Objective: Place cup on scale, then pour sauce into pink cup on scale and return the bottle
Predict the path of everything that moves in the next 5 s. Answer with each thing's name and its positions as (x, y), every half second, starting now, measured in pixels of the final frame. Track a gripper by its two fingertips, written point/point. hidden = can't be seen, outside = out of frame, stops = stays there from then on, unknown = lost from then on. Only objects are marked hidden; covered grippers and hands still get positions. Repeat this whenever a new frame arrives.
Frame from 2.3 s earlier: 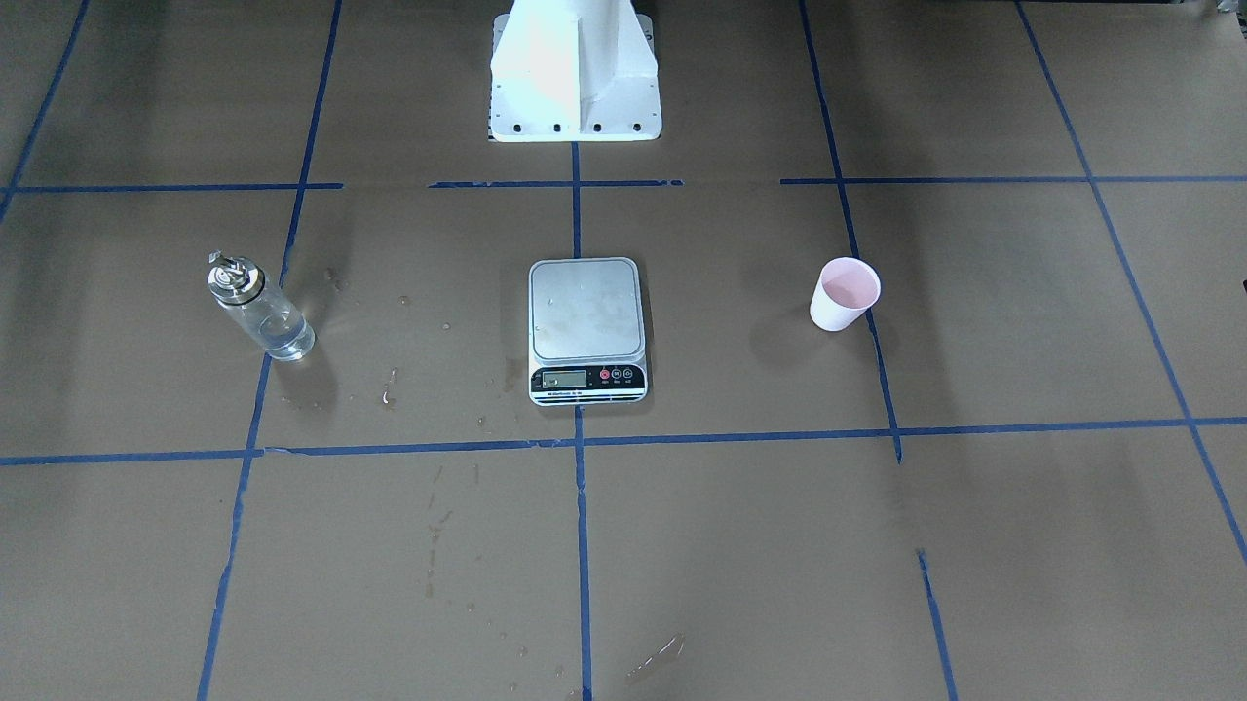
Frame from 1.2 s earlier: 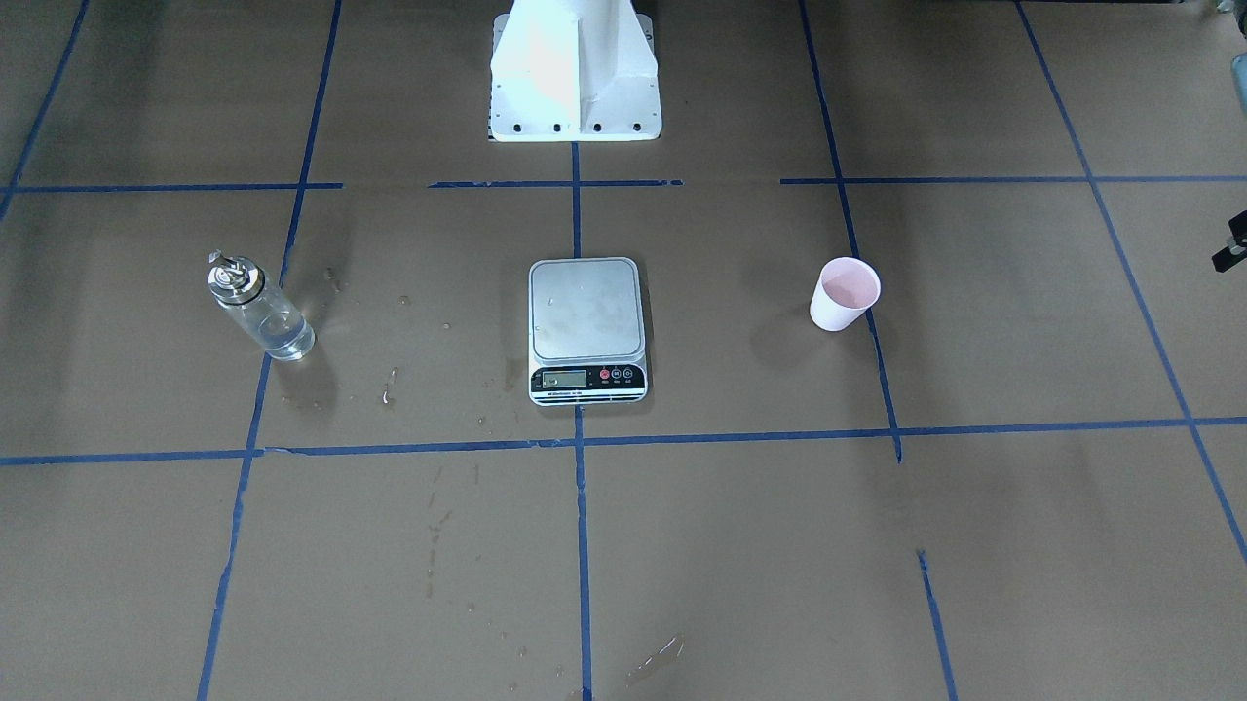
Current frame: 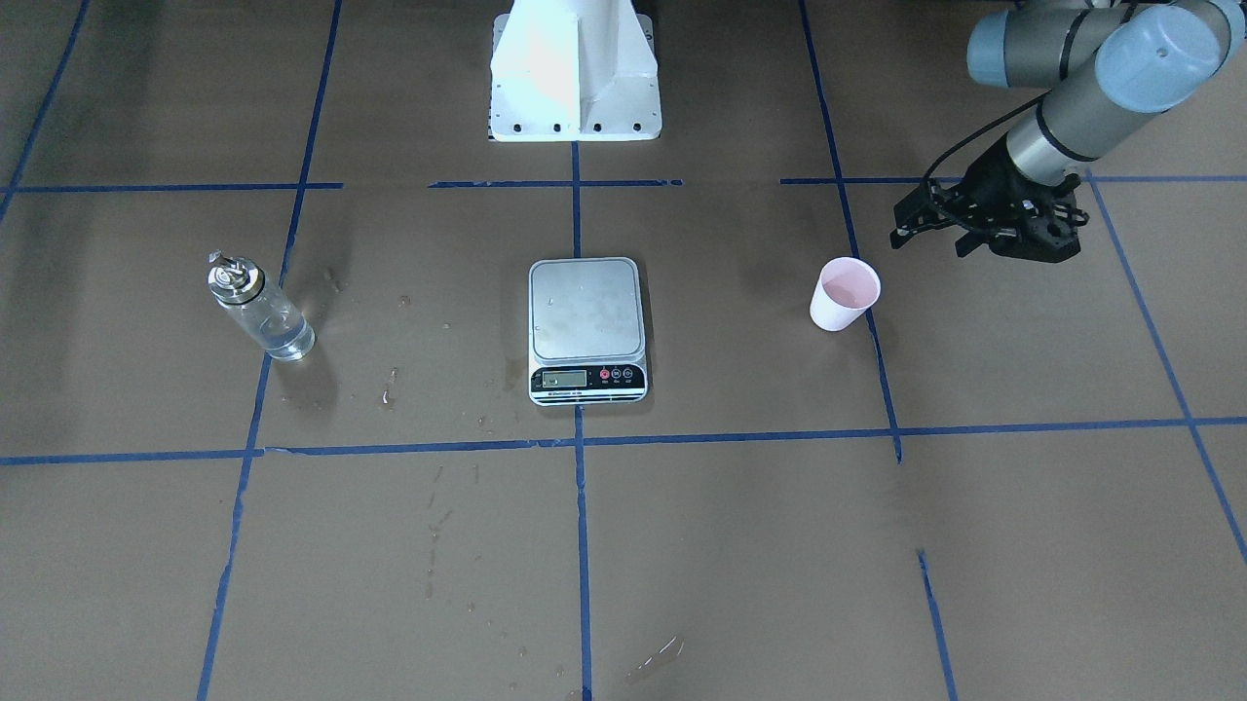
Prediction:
pink cup: (844, 294) (844, 294) (843, 294) (833, 290) (763, 287) (666, 284) (588, 283) stops
robot's left gripper: (942, 261)/(881, 252) (915, 284)/(854, 278) (889, 290)/(837, 283) (859, 293)/(853, 292) (774, 288)/(772, 288) (649, 267)/(647, 267) (602, 278)/(600, 278) (601, 282)/(592, 283) (619, 253)/(582, 251) (688, 237)/(651, 234) (722, 250)/(685, 249)
robot's right gripper: outside outside outside outside outside outside outside outside (17, 229)/outside (130, 172)/(67, 207) (242, 168)/(177, 197)

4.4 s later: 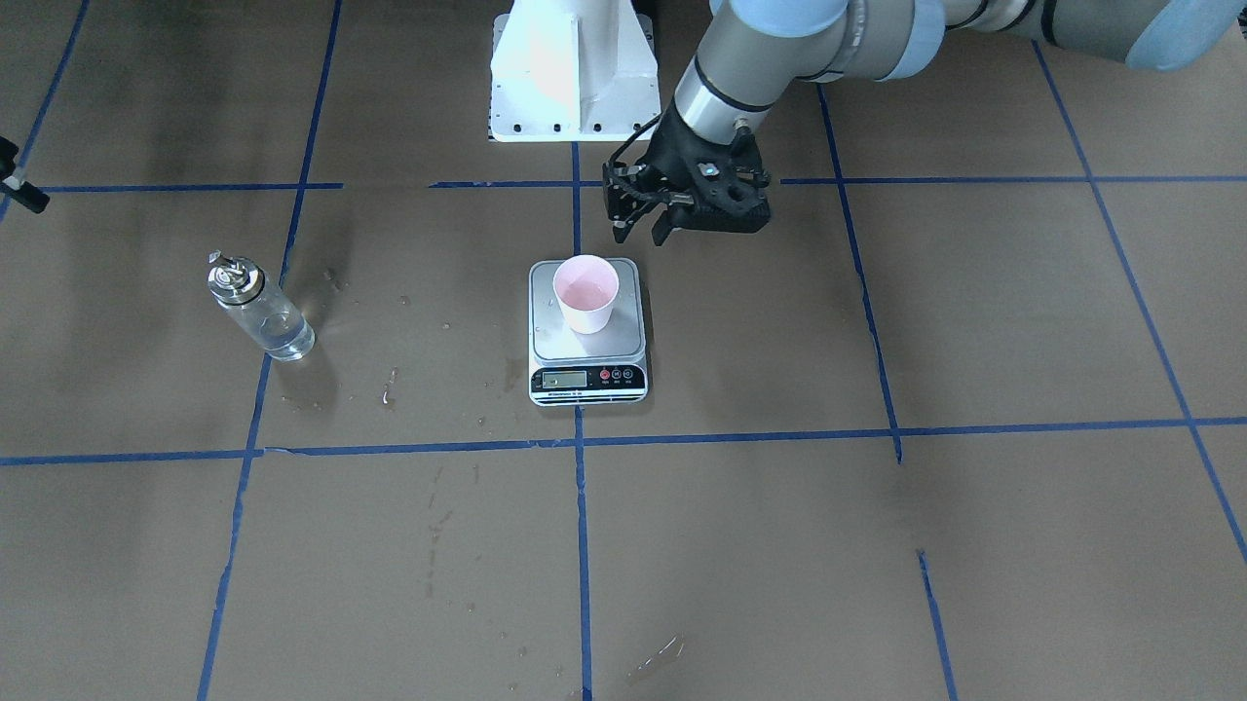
clear bottle with metal spout: (261, 310) (261, 310) (261, 310) (261, 310) (261, 310) (261, 310) (261, 310) (261, 310) (261, 310) (265, 310) (290, 310)
robot's left gripper: (679, 235)/(642, 232) (718, 249)/(682, 247) (743, 258)/(707, 258) (818, 284)/(773, 283) (889, 303)/(840, 301) (916, 308)/(866, 306) stops
robot's right gripper: (106, 178)/(43, 213) (228, 165)/(164, 195) (294, 193)/(225, 214) (299, 220)/(228, 232) (308, 234)/(236, 242) (316, 247)/(245, 254) (307, 286)/(235, 289) (308, 302)/(236, 303) (298, 312)/(225, 312) (301, 326)/(228, 325) (304, 333)/(251, 334)

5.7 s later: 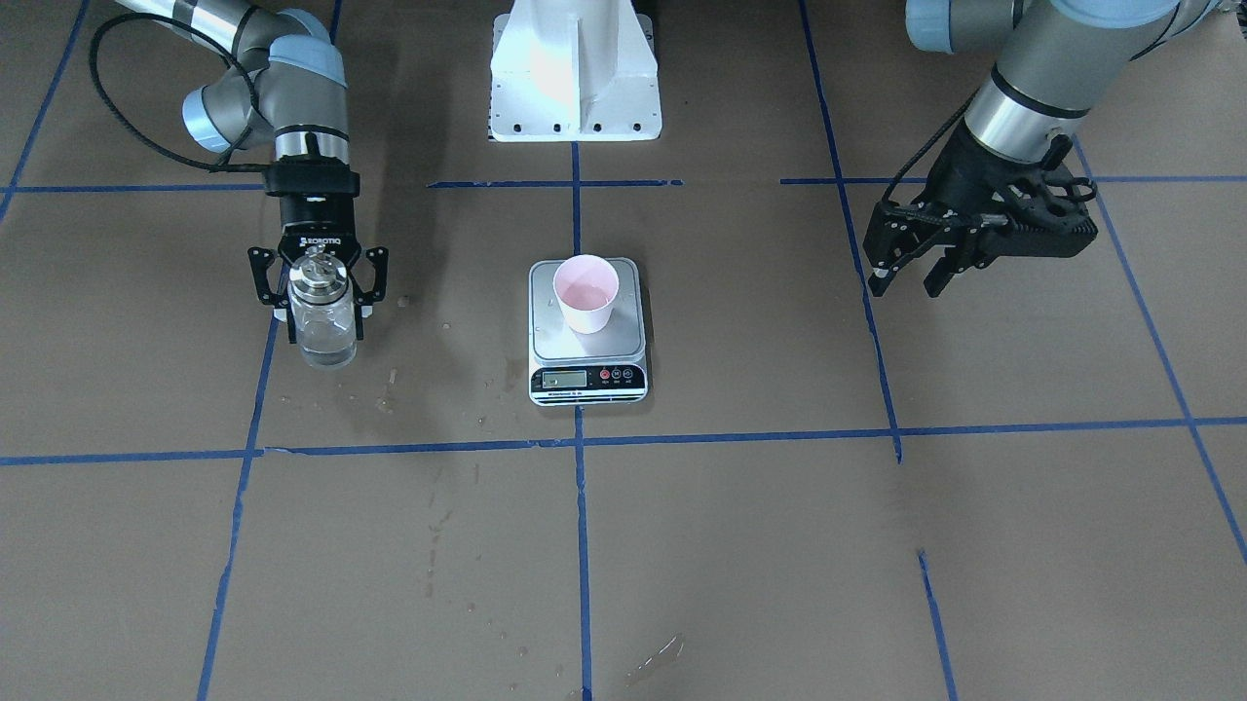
clear bottle with metal spout: (323, 310) (402, 317) (430, 314) (443, 305) (448, 293) (451, 286) (453, 282) (455, 278) (456, 275) (446, 284) (414, 288)
robot's left gripper: (926, 294)/(873, 292) (934, 290)/(882, 289) (943, 280)/(888, 279) stops
robot's right gripper: (356, 335)/(299, 338) (423, 345)/(370, 342) (451, 339)/(402, 330) (451, 320)/(415, 301) (445, 317)/(426, 291) (438, 313)/(431, 284) (434, 309)/(438, 277) (433, 304)/(443, 272) (434, 300)/(445, 268) (433, 310)/(424, 279) (456, 320)/(423, 296)

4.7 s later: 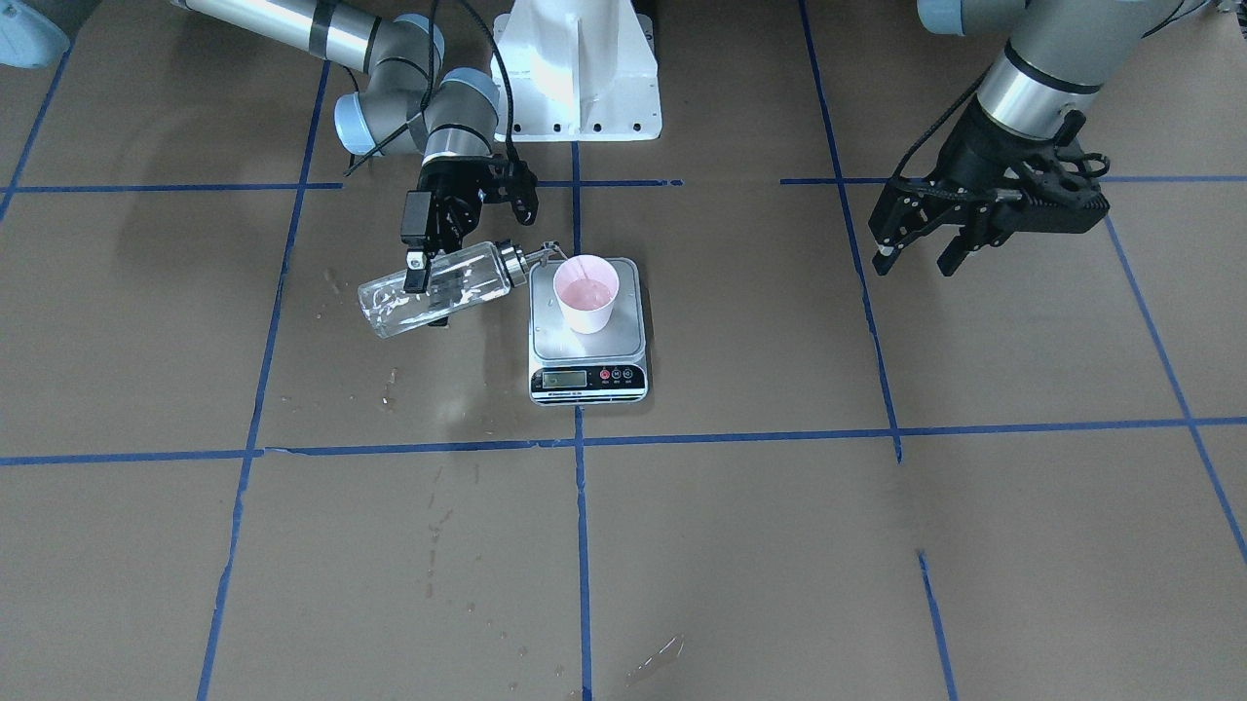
clear bottle with metal spout: (442, 288) (396, 288) (350, 288) (304, 288) (268, 292) (258, 292) (258, 293) (259, 294) stops
robot's right gripper: (438, 317)/(420, 288) (468, 318)/(425, 300) (442, 306)/(386, 303) (340, 316)/(286, 317) (302, 320)/(250, 320) (294, 320)/(242, 320) (293, 322)/(241, 321) (294, 323)/(243, 322) (297, 323)/(246, 322) (311, 315)/(240, 315) (320, 303)/(249, 304)

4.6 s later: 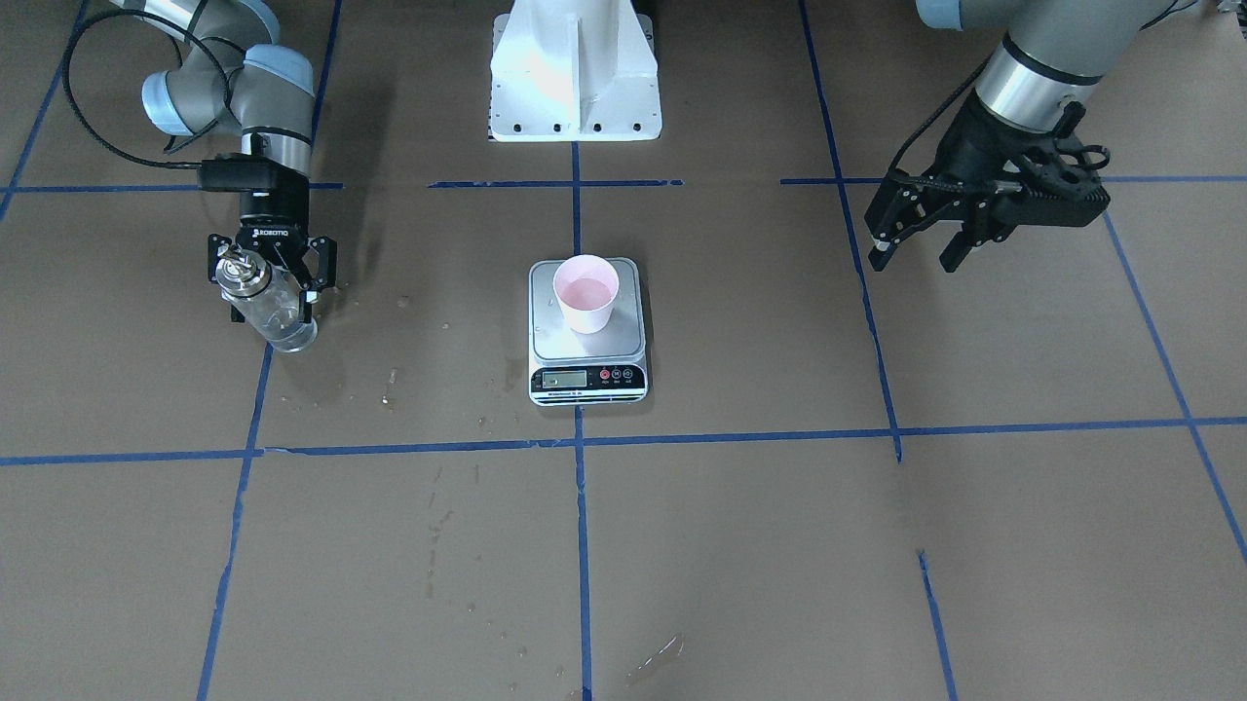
robot's left gripper: (942, 269)/(875, 266) (942, 269)/(875, 266) (944, 269)/(876, 266) (946, 269)/(880, 266) (980, 277)/(903, 271) (1067, 286)/(984, 275) (1198, 312)/(1113, 293) (1235, 325)/(1152, 307) outside/(1186, 311) outside outside
robot's right gripper: (312, 314)/(240, 314) (320, 300)/(249, 301) (315, 268)/(246, 273) (213, 248)/(143, 258) (169, 259)/(95, 269) (131, 316)/(50, 327) (36, 372)/outside outside outside outside outside

